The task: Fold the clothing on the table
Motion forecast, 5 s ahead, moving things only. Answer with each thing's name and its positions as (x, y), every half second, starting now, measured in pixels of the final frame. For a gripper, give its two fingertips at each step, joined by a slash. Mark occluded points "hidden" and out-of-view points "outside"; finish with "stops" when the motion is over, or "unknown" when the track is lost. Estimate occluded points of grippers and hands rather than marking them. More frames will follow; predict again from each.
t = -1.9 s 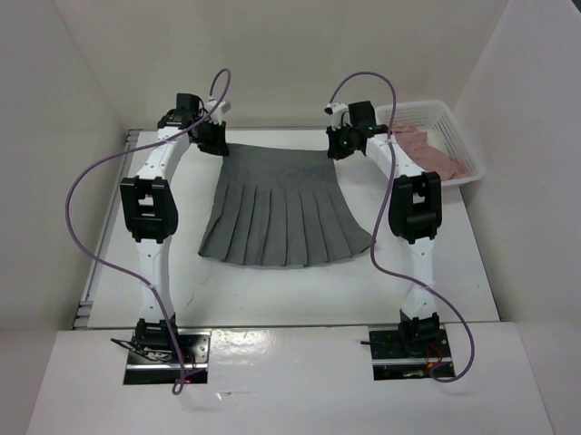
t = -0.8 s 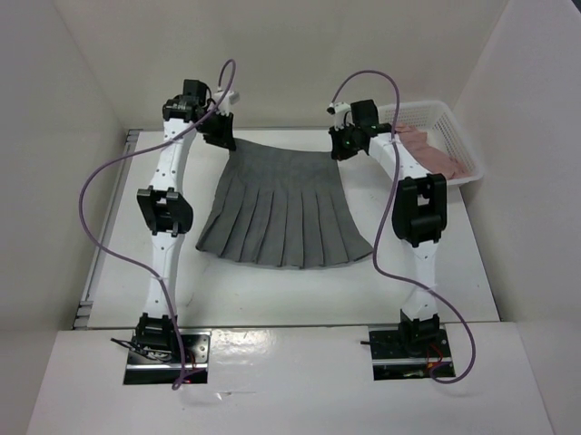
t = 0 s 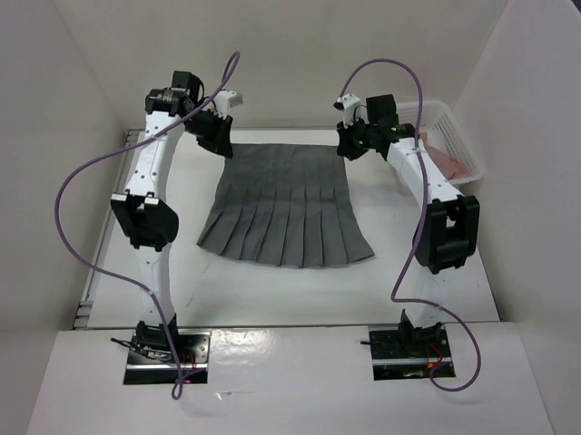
grey pleated skirt: (283, 208) (291, 229) (288, 241) (290, 248) (290, 248) (290, 248) (290, 248) (291, 249) (294, 252) stops
robot's left gripper: (230, 154)/(232, 156) (222, 203)/(223, 204) (220, 221)/(221, 223) (201, 226)/(212, 242) (199, 222)/(213, 242) (212, 241)/(229, 249) (205, 231)/(224, 237) (216, 239)/(229, 241) (224, 248)/(232, 246) (224, 250)/(229, 249) (226, 244)/(226, 244)
robot's right gripper: (338, 152)/(338, 152) (338, 182)/(338, 182) (336, 226)/(336, 226) (337, 248)/(337, 248) (332, 279)/(334, 255) (326, 260)/(335, 233) (327, 255)/(337, 229) (327, 252)/(337, 226) (327, 248)/(339, 223) (336, 237)/(351, 214) (338, 234)/(354, 211)

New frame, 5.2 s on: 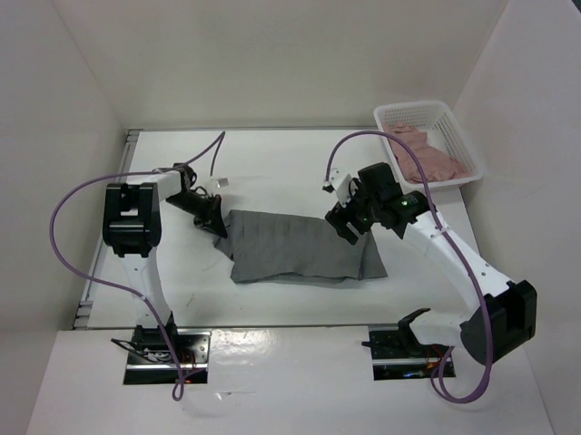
grey pleated skirt: (297, 248) (297, 244) (297, 244) (293, 233) (289, 223) (287, 220) (288, 220) (291, 222) stops
robot's left gripper: (226, 236)/(226, 236) (226, 229)/(226, 229) (226, 229)/(226, 229) (225, 229)/(225, 229) (217, 211)/(217, 211) (211, 207)/(228, 206) (222, 217)/(233, 213) (228, 220)/(233, 218) (228, 221)/(228, 221) (229, 222)/(235, 218) (228, 222)/(234, 215)
robot's right gripper: (339, 233)/(355, 211) (339, 237)/(356, 217) (340, 257)/(353, 240) (330, 247)/(348, 229) (326, 228)/(346, 211) (321, 219)/(341, 203) (321, 217)/(341, 201) (322, 216)/(343, 200) (332, 213)/(354, 197) (347, 214)/(370, 200) (346, 213)/(370, 199)

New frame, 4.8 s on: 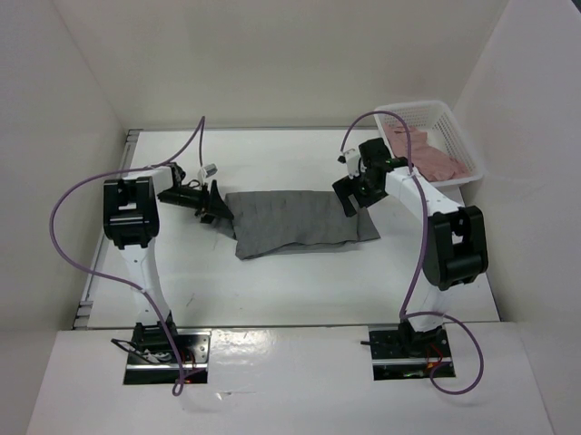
robot's left gripper: (227, 223)/(234, 217) (228, 219)/(235, 211) (231, 217)/(237, 212) (234, 216)/(234, 216) (233, 215)/(233, 215) (223, 214)/(223, 214) (222, 216)/(222, 216) (221, 219)/(221, 219) stops
robot's right gripper: (347, 214)/(370, 201) (347, 211)/(371, 198) (350, 209)/(374, 196) (354, 210)/(378, 198) (371, 211)/(392, 209) (364, 216)/(382, 214) (351, 205)/(369, 202) (342, 198)/(359, 195) (341, 196)/(358, 193) (337, 199)/(354, 197) (336, 203)/(344, 201)

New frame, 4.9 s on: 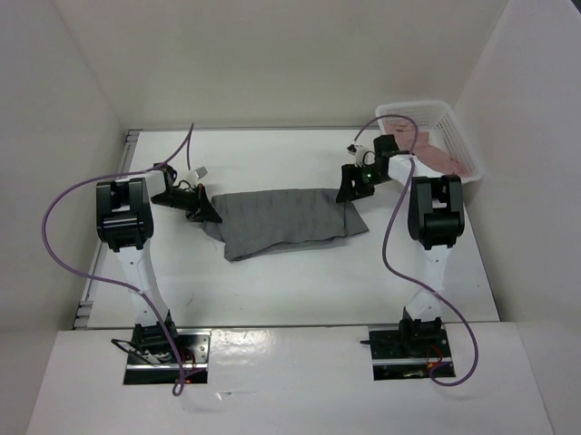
grey pleated skirt: (282, 221) (282, 217) (282, 213) (265, 216) (256, 219) stops
robot's left gripper: (221, 221)/(221, 221) (221, 221)/(221, 221) (221, 222)/(221, 222) (221, 221)/(221, 221) (221, 221)/(221, 221) (221, 220)/(221, 220) (221, 220)/(221, 220) (222, 220)/(222, 220) (216, 218)/(225, 212) (190, 205)/(203, 200) (146, 184)/(173, 186)
robot's right gripper: (336, 201)/(347, 200) (339, 205)/(339, 205) (329, 179)/(329, 179) (287, 174)/(287, 174) (258, 180)/(258, 180) (233, 195)/(233, 195) (227, 212)/(227, 212) (210, 226)/(217, 217) (219, 200)/(231, 187) (265, 158)/(283, 144) (342, 165)/(373, 155)

